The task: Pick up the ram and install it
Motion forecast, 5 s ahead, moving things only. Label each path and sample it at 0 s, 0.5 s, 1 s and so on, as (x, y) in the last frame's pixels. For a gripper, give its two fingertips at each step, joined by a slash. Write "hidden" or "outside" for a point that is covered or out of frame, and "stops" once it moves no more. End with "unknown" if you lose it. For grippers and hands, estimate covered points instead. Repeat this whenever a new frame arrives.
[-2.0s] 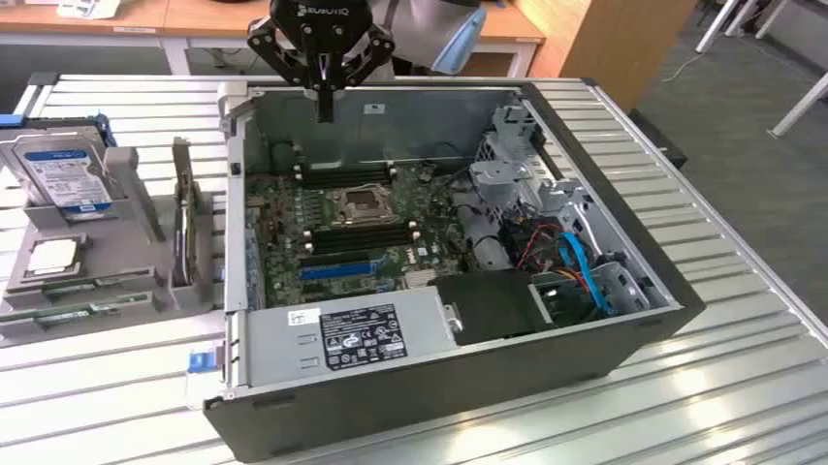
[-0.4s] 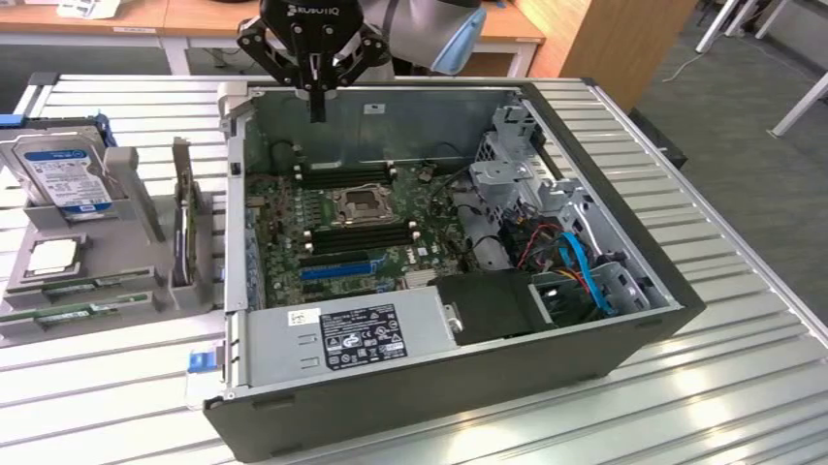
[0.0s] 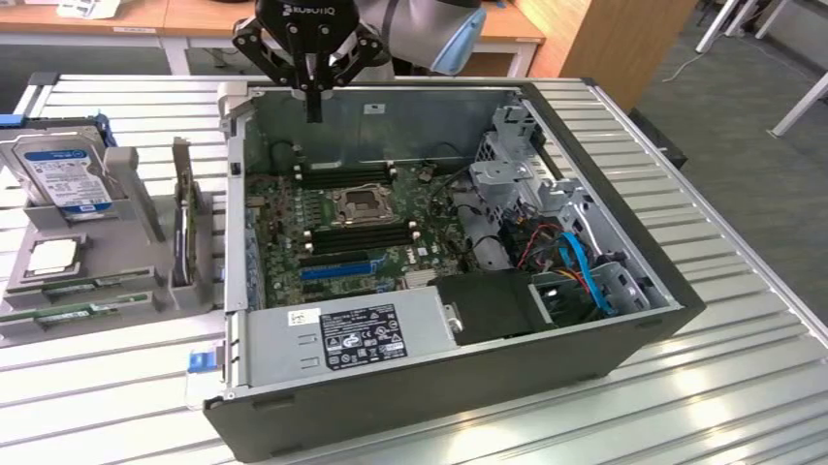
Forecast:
black Robotiq gripper: (310, 120)/(318, 120) (306, 120)/(314, 120) (301, 120)/(309, 120) (296, 120)/(304, 120) (290, 121)/(298, 121) (283, 121)/(290, 121) (275, 121)/(283, 121) (268, 121)/(276, 121) (261, 121)/(269, 121) (255, 121)/(263, 121) (248, 122)/(255, 122)

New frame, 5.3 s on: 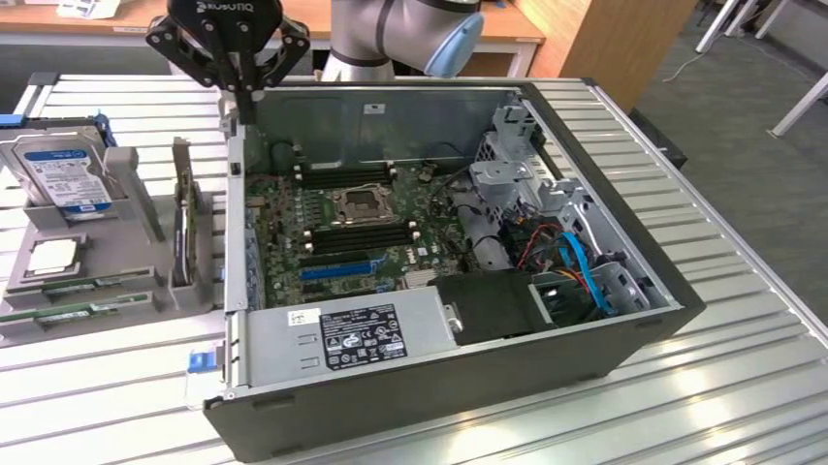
black Robotiq gripper: (243, 123)/(251, 123) (234, 123)/(242, 123) (225, 124)/(233, 124) (217, 124)/(224, 124) (206, 124)/(214, 124) (195, 125)/(204, 125) (184, 125)/(193, 125) (174, 125)/(183, 125) (163, 125)/(172, 125) (152, 125)/(161, 125) (140, 126)/(149, 126)

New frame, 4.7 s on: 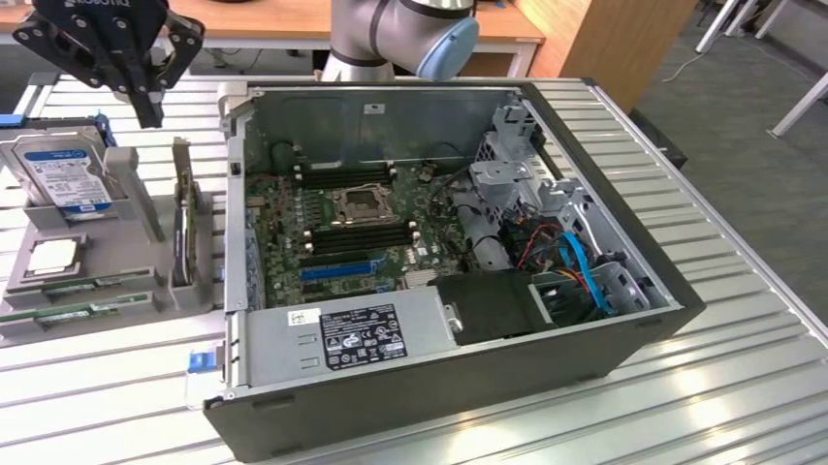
black Robotiq gripper: (147, 125)/(157, 125) (135, 126)/(144, 126) (122, 126)/(132, 126) (110, 127)/(119, 127) (98, 127)/(107, 127) (85, 128)/(94, 128) (73, 128)/(82, 128) (61, 128)/(70, 128) (52, 128)/(61, 128) (44, 129)/(53, 129) (35, 129)/(44, 129)

